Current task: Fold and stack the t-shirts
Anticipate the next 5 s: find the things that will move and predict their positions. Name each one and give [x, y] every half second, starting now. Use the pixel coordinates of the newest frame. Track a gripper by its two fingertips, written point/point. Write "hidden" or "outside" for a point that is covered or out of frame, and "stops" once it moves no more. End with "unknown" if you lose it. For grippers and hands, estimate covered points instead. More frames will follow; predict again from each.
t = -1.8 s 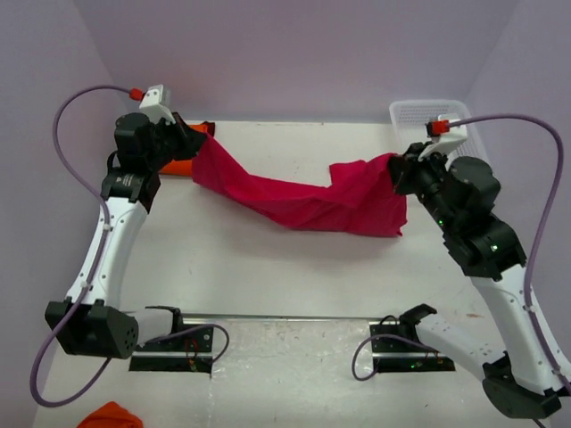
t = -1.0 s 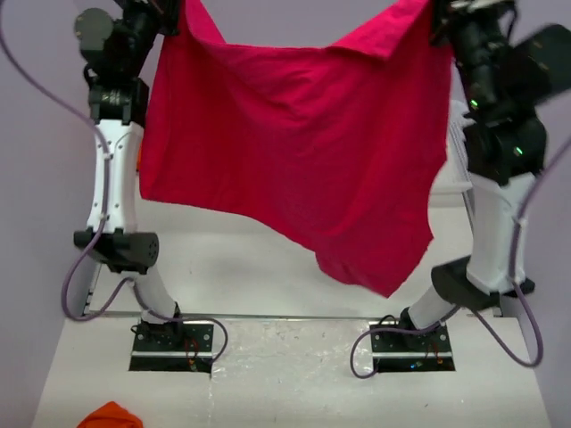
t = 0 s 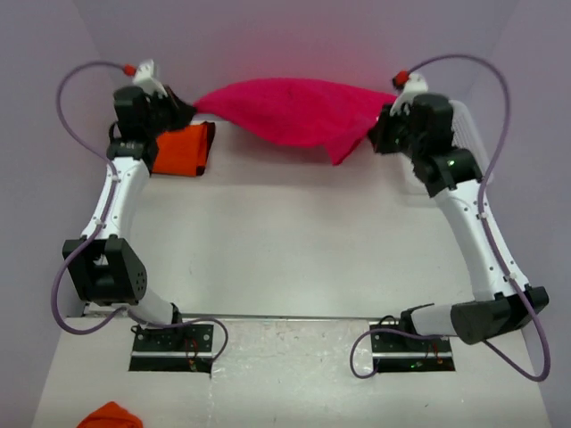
crimson t-shirt: [294, 112] [302, 201] [305, 237] [303, 234] [301, 230] [300, 226] [292, 170] [287, 152] [291, 134] [294, 88] [281, 139]
robot's left gripper: [196, 108]/[196, 108] [218, 227]/[218, 227] [214, 241]/[214, 241] [214, 239]/[214, 239] [206, 226]/[206, 226] [206, 224]/[206, 224] [190, 132]/[190, 132] [158, 67]/[158, 67] [185, 16]/[185, 16] [156, 12]/[156, 12] [198, 174]/[198, 174]
robot's right gripper: [370, 132]/[370, 132] [381, 247]/[381, 247] [384, 277]/[384, 277] [380, 254]/[380, 254] [373, 235]/[373, 235] [376, 212]/[376, 212] [369, 118]/[369, 118] [429, 70]/[429, 70] [403, 3]/[403, 3] outside [351, 175]/[351, 175]

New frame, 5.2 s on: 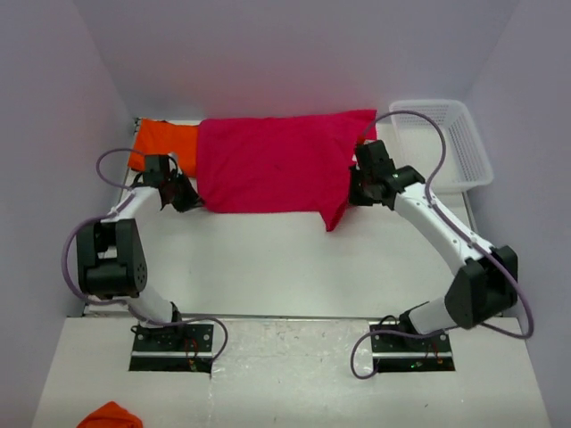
crimson t-shirt: [281, 164] [287, 180] [287, 191] [291, 196] [291, 198] [291, 195] [292, 189] [293, 185] stops
robot's left gripper: [205, 202]/[205, 202] [207, 228]/[207, 228] [186, 237]/[186, 237] [188, 249]/[188, 249] [190, 250]/[190, 250] [188, 228]/[188, 228] [188, 218]/[188, 218] [192, 204]/[192, 204] [193, 199]/[193, 199] stops
robot's right gripper: [352, 200]/[352, 200] [354, 244]/[354, 244] [375, 254]/[375, 254] [393, 263]/[393, 263] [387, 266]/[387, 266] [395, 247]/[395, 247] [386, 213]/[386, 213] [391, 199]/[391, 199] [390, 186]/[390, 186] [381, 181]/[381, 181] [376, 162]/[376, 162]

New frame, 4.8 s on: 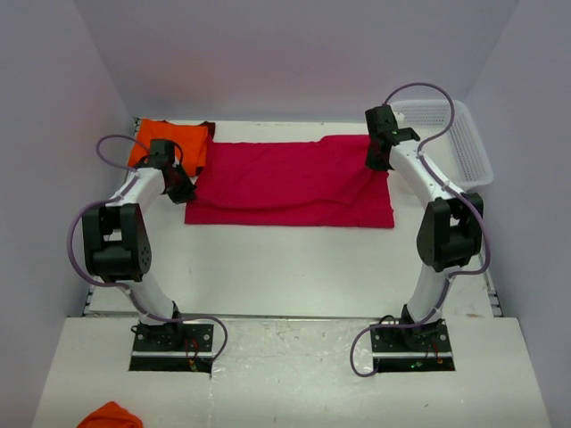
crimson t-shirt: [293, 182] [291, 181] [291, 181] [291, 181] [291, 181] [291, 181] [291, 181] [291, 181] [285, 185] [276, 193] [269, 199]
robot's left gripper: [195, 198]/[195, 198] [196, 199]/[196, 199] [195, 192]/[195, 192] [178, 200]/[201, 183] [183, 184]/[210, 170] [206, 194]/[221, 188] [221, 201]/[221, 201] [217, 211]/[217, 211] [205, 215]/[205, 215] [187, 235]/[187, 235] [186, 225]/[186, 225]
robot's right gripper: [379, 169]/[379, 169] [375, 167]/[375, 167] [375, 168]/[375, 168] [373, 164]/[373, 164] [365, 157]/[369, 157] [357, 165]/[369, 167] [369, 207]/[369, 207] [365, 213]/[365, 213] [367, 226]/[367, 226] [353, 233]/[353, 233] [335, 212]/[335, 212]

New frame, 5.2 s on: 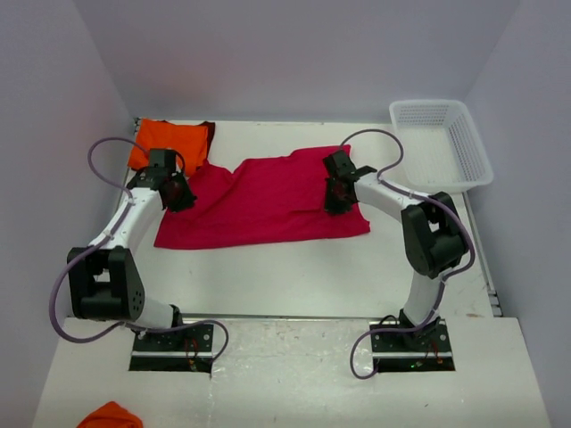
crimson t-shirt: [269, 199] [268, 203] [268, 210] [265, 216] [264, 217] [264, 217] [277, 221] [293, 226] [299, 228] stops
robot's left gripper: [193, 205]/[193, 205] [210, 195]/[210, 195] [218, 204]/[218, 204] [235, 209]/[235, 209] [300, 243]/[300, 243] [324, 249]/[324, 249] [350, 256]/[350, 256] [380, 262]/[380, 262] [372, 243]/[374, 244] [324, 189]/[327, 189] [259, 181]/[262, 181]
robot's right gripper: [330, 214]/[330, 214] [339, 225]/[339, 225] [337, 246]/[337, 246] [314, 255]/[314, 255] [362, 221]/[362, 221] [414, 192]/[414, 192] [416, 197]/[416, 197] [409, 201]/[409, 201] [400, 203]/[420, 207] [374, 226]/[397, 232] [349, 240]/[358, 243]

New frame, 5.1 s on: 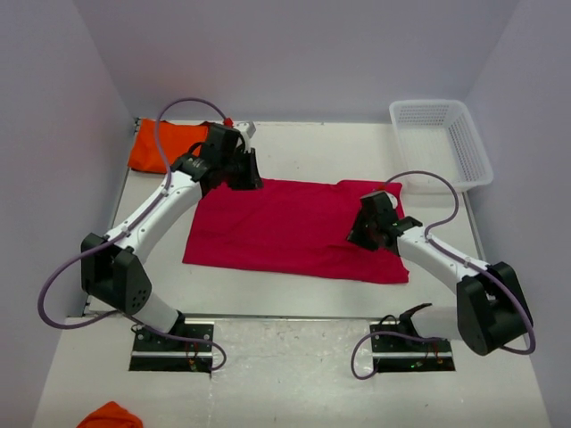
crimson t-shirt: [299, 228] [299, 228] [299, 228] [299, 228] [299, 228] [299, 228] [299, 228] [299, 228] [298, 228] [290, 234] [282, 246]
robot's left gripper: [260, 185]/[263, 185] [262, 193]/[266, 193] [261, 196]/[265, 196] [259, 197]/[263, 197] [260, 200]/[263, 200] [253, 205]/[256, 204] [262, 204]/[262, 204] [247, 193]/[247, 193] [232, 188]/[232, 188] [226, 191]/[226, 191] [216, 212]/[216, 212]
robot's right gripper: [347, 239]/[355, 242] [349, 241]/[357, 245] [349, 246]/[357, 250] [353, 246]/[353, 246] [350, 226]/[350, 226] [335, 194]/[356, 198] [333, 224]/[333, 224] [307, 239]/[307, 239] [287, 246]/[287, 246] [280, 253]/[280, 253] [271, 272]/[271, 272]

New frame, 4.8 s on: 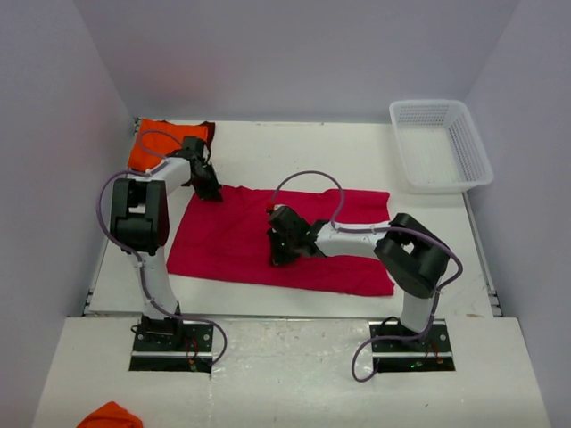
crimson t-shirt: [285, 239] [282, 250] [283, 251] stops
robot's left gripper: [222, 200]/[222, 200] [207, 224]/[207, 224] [195, 209]/[195, 209] [261, 177]/[261, 177] [290, 201]/[290, 201] [327, 237]/[327, 237] [324, 240]/[324, 240] [321, 245]/[321, 245] [320, 249]/[320, 249] stops
robot's right gripper: [272, 264]/[272, 264] [275, 279]/[275, 279] [281, 267]/[286, 265] [340, 189]/[362, 193] [363, 181]/[384, 188] [364, 188]/[385, 195] [363, 194]/[382, 201] [372, 194]/[372, 194] [365, 190]/[365, 190] [350, 219]/[350, 219] [335, 263]/[346, 263]

